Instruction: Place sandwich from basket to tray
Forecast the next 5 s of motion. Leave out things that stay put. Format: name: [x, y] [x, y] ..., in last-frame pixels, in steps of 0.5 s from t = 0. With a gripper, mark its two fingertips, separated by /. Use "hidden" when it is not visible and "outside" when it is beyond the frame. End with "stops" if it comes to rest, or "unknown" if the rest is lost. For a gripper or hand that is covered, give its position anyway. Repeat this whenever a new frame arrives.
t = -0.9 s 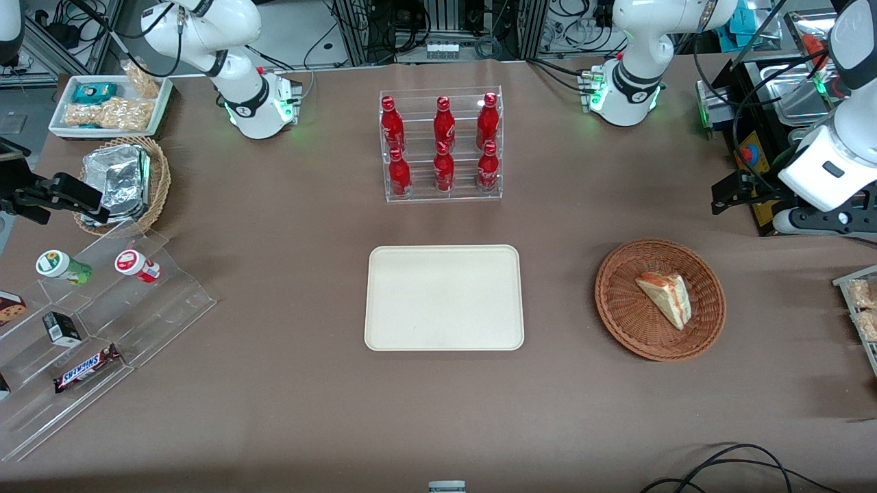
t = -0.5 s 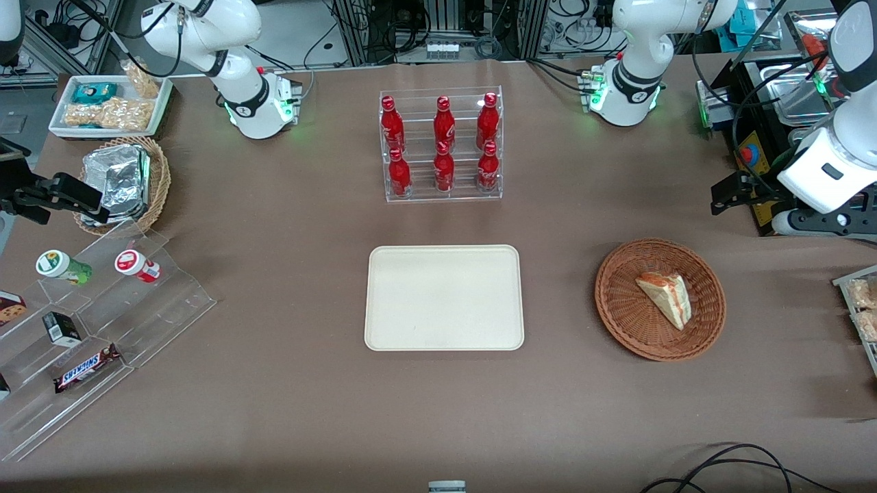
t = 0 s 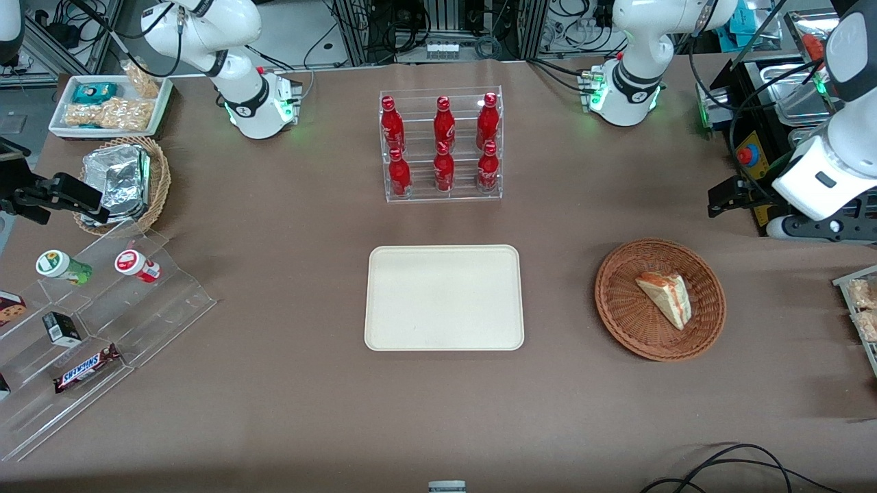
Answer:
triangular sandwich: [666, 297] [666, 297] [666, 297] [666, 297] [666, 297] [654, 293] [577, 294] [499, 295] [446, 296] stops
gripper: [712, 213]/[766, 215] [688, 243]/[736, 244] [672, 273]/[712, 267] [662, 296]/[687, 272] [662, 292]/[672, 280] [654, 284]/[660, 280] [553, 287]/[559, 286] [469, 286]/[475, 285] [446, 280]/[451, 280] [436, 287]/[461, 283] [474, 279]/[516, 267]

